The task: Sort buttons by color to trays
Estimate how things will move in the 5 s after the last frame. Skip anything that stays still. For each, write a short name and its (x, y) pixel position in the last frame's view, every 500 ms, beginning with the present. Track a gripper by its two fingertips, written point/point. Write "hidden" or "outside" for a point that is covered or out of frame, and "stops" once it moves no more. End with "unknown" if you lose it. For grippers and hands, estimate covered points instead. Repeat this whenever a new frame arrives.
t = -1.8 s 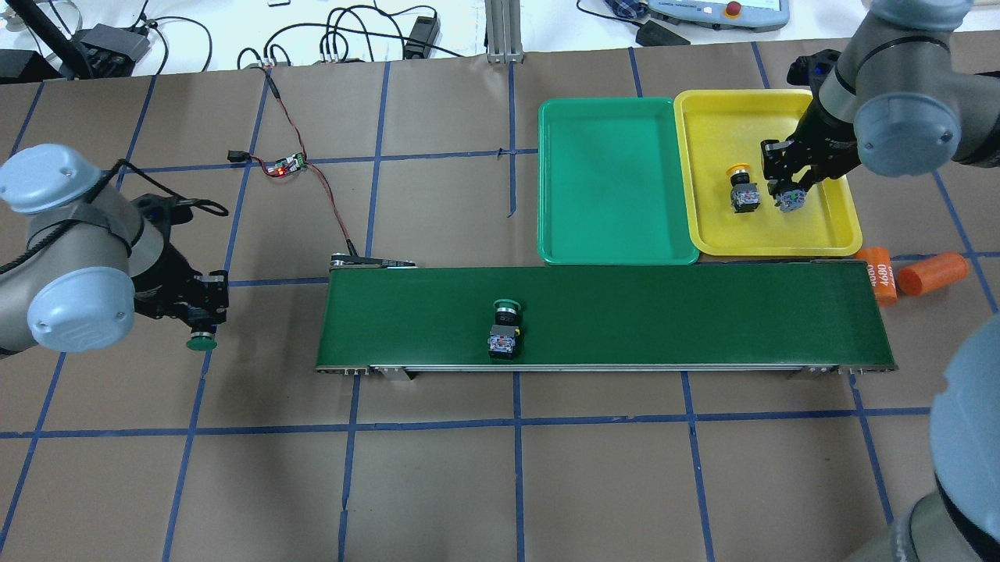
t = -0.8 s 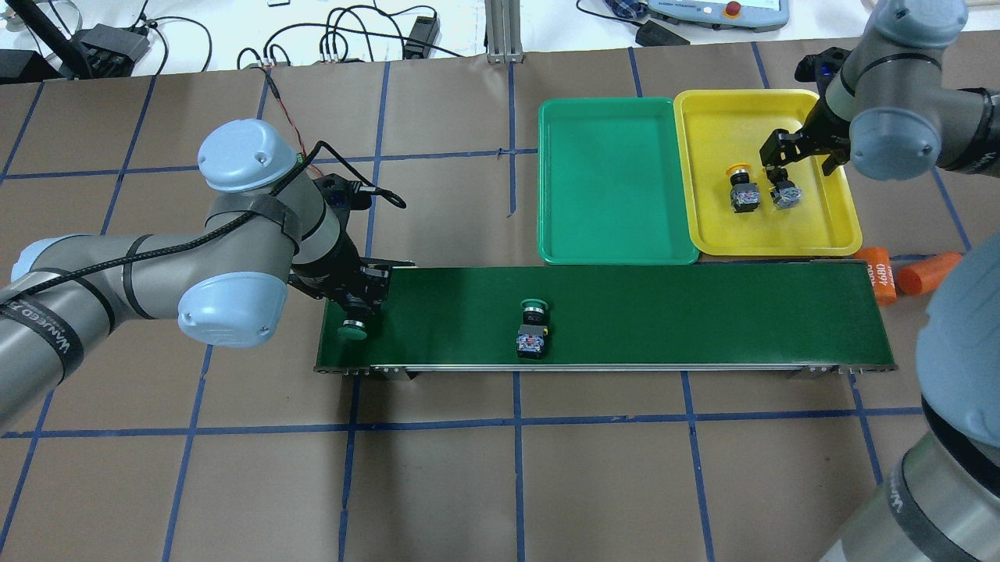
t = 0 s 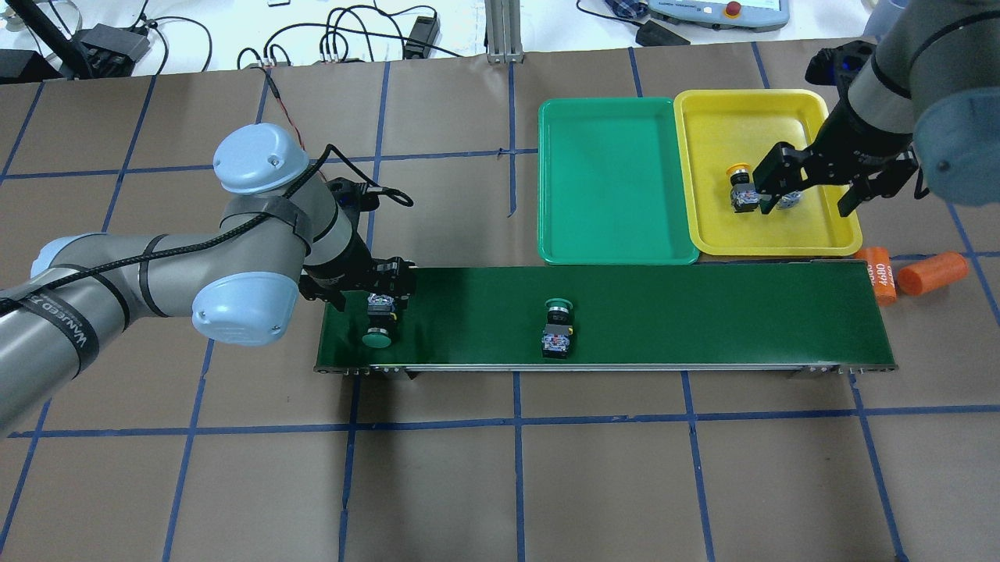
green push button: (558, 328) (570, 328) (583, 328) (597, 328) (612, 329) (627, 329) (638, 319) (641, 262) (639, 200) (645, 198) (647, 204)
green push button: (380, 320) (392, 319) (405, 319) (418, 318) (432, 318) (446, 318) (457, 318) (473, 318) (489, 317) (503, 317) (518, 317)
robot's left gripper: (350, 306)/(401, 304) (311, 261)/(375, 256) (215, 208)/(294, 198) (217, 182)/(298, 174) (235, 180)/(317, 173) (234, 171)/(317, 162) (228, 163)/(312, 153) (220, 164)/(304, 152) stops
robot's right gripper: (767, 205)/(839, 208) (700, 262)/(773, 269) (654, 310)/(724, 320) (615, 322)/(681, 334) (601, 325)/(664, 335) (600, 331)/(661, 340) (623, 328)/(652, 331) (633, 257)/(663, 259) (619, 198)/(646, 201) (643, 201)/(669, 203) (634, 205)/(664, 209)

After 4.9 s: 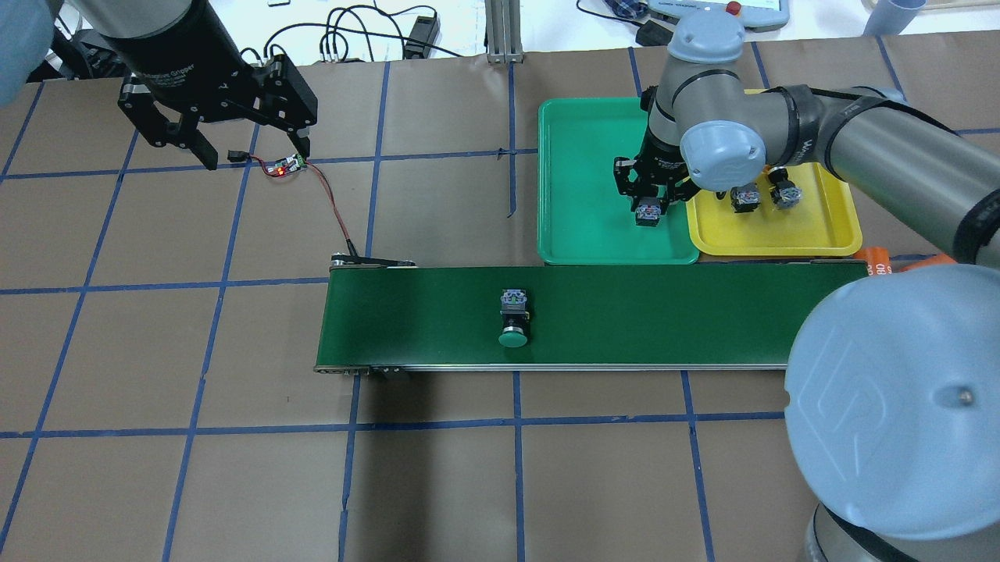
green push button: (514, 317) (527, 317) (542, 317) (558, 317) (573, 317) (586, 317) (598, 317) (606, 300) (607, 250) (608, 200) (602, 179)
robot's right gripper: (637, 206)/(663, 209) (626, 193)/(680, 199) (643, 195)/(705, 202) (656, 249)/(725, 258) (620, 279)/(686, 289) (590, 288)/(652, 295) (581, 299)/(641, 306) (598, 305)/(627, 308) (603, 269)/(631, 271) (599, 193)/(624, 194) (589, 167)/(613, 168)

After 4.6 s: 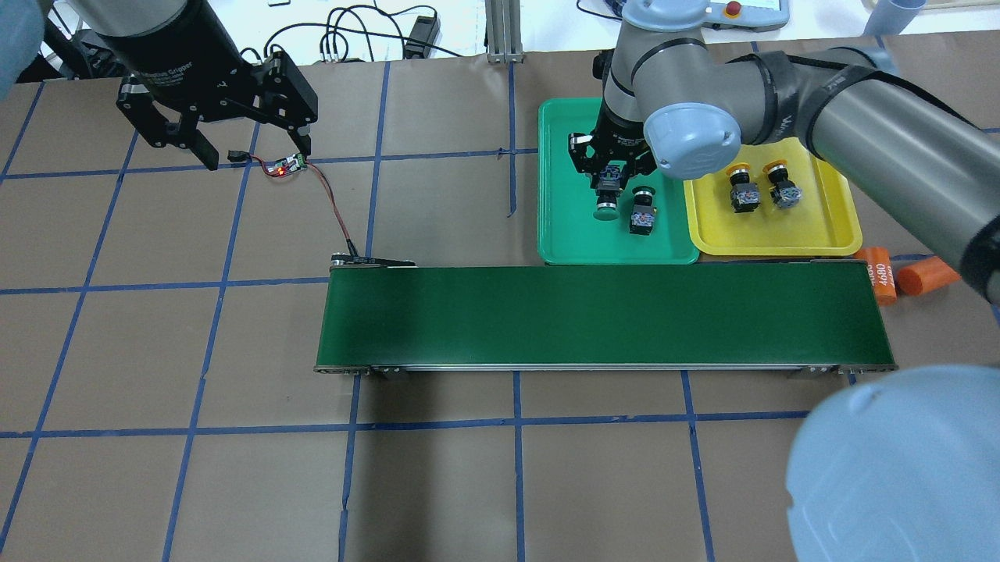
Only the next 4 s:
robot's left gripper: (221, 164)/(305, 150) (210, 167)/(296, 154) (172, 165)/(260, 147) (174, 170)/(260, 152) (192, 184)/(276, 167) (200, 194)/(283, 178) (197, 177)/(279, 162) (197, 177)/(280, 163) (205, 179)/(286, 168)
robot's right gripper: (596, 184)/(621, 186) (590, 167)/(613, 169) (606, 175)/(635, 177) (604, 162)/(659, 167) (637, 163)/(708, 166) (682, 207)/(774, 210) (687, 256)/(779, 259) (706, 246)/(798, 254) (710, 243)/(802, 251)

